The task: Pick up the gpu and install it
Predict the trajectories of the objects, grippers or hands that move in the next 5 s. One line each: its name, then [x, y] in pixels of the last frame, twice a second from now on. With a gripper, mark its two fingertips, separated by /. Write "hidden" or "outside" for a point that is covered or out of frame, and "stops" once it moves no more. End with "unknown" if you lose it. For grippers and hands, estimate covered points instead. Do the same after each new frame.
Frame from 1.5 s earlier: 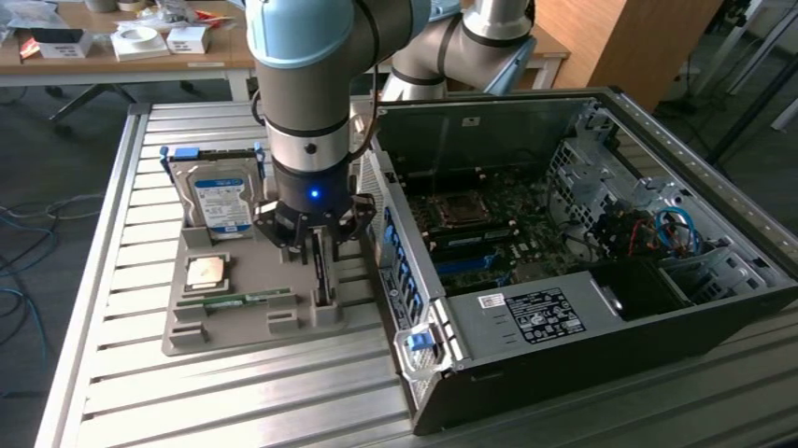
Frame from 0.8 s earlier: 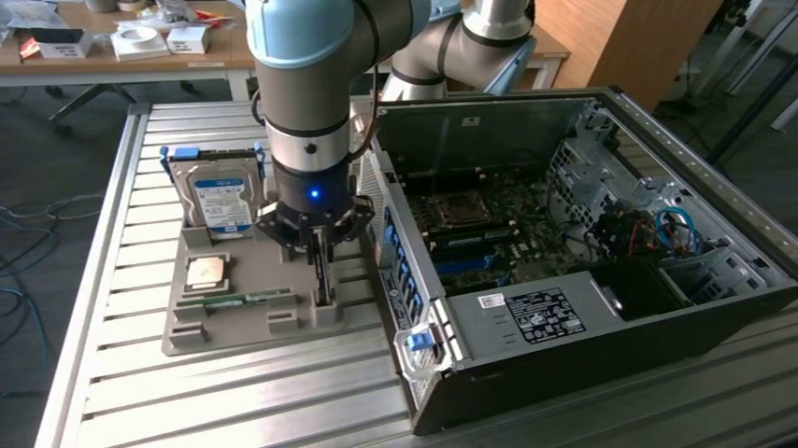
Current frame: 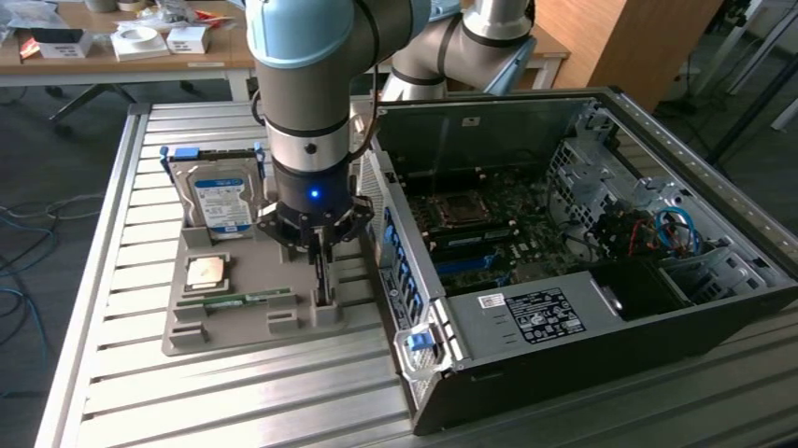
graphics card: [319, 261] [320, 261] [320, 261] [320, 261] [320, 260] [320, 257] [319, 254] [319, 248] [319, 241] [318, 234] [318, 228]
gripper: [328, 260]/[316, 261] [328, 260]/[316, 261] [328, 260]/[316, 261] [328, 260]/[315, 261] [328, 259]/[316, 261] [328, 256]/[315, 258] [328, 251]/[315, 253] [327, 245]/[314, 247] [327, 240]/[314, 241] [327, 234]/[313, 235] [327, 227]/[313, 228]

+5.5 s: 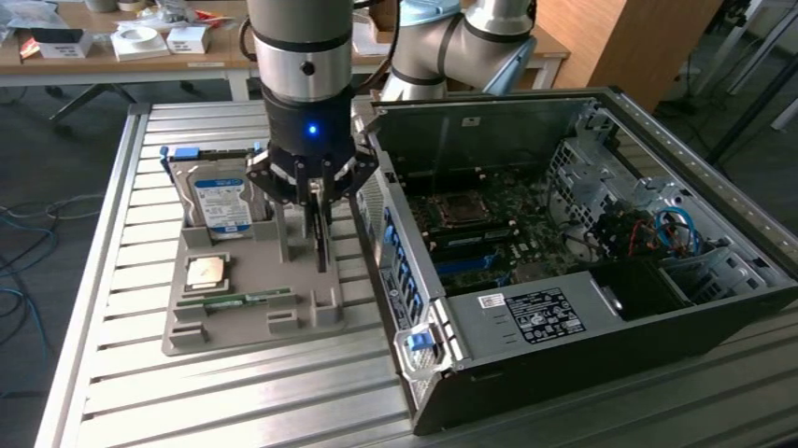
graphics card: [318, 221] [318, 213] [318, 203] [318, 193] [317, 184] [316, 173] [316, 162] [316, 151] [316, 140] stops
gripper: [326, 219]/[312, 221] [326, 211]/[312, 212] [326, 202]/[311, 203] [325, 193]/[310, 194] [325, 183]/[310, 185] [325, 173]/[309, 174] [324, 162]/[308, 163] [324, 150]/[307, 151] [323, 140]/[306, 142] stops

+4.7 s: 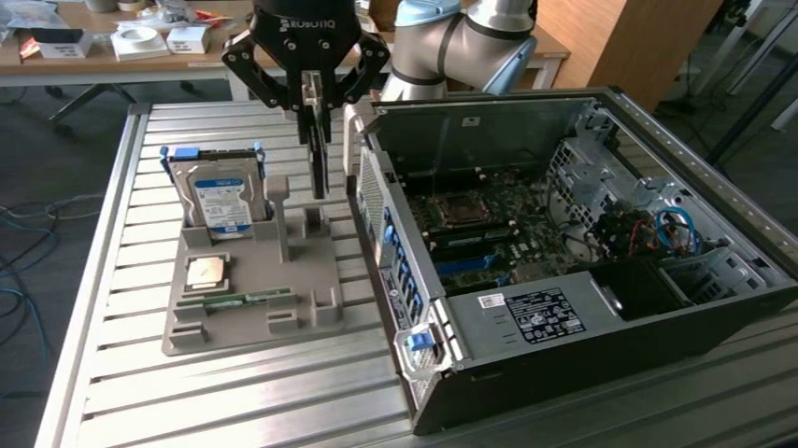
graphics card: [315, 136] [317, 135] [324, 134] [335, 133] [347, 132] [359, 130] [373, 129] [389, 127] [403, 125] [417, 124] [431, 122]
gripper: [323, 139]/[306, 141] [324, 139]/[307, 140] [333, 139]/[316, 140] [342, 138]/[325, 139] [354, 137]/[337, 138] [366, 136]/[350, 137] [378, 134]/[363, 135] [392, 133]/[376, 134] [405, 132]/[390, 133] [419, 131]/[404, 132] [434, 129]/[419, 130]

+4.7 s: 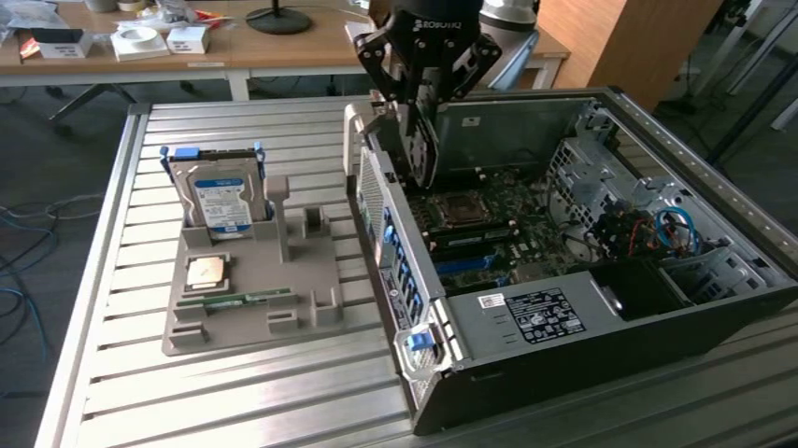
graphics card: [423, 123] [436, 122] [450, 120] [464, 118] [481, 117] [494, 115] [507, 113] [520, 111] [532, 109] [546, 108] [558, 107]
gripper: [425, 130]/[410, 131] [440, 129]/[425, 130] [455, 127]/[441, 128] [470, 125]/[456, 126] [486, 124]/[472, 125] [500, 122]/[486, 123] [514, 121]/[500, 122] [527, 120]/[514, 120] [541, 118]/[529, 119] [555, 117]/[543, 118] [569, 116]/[556, 116]

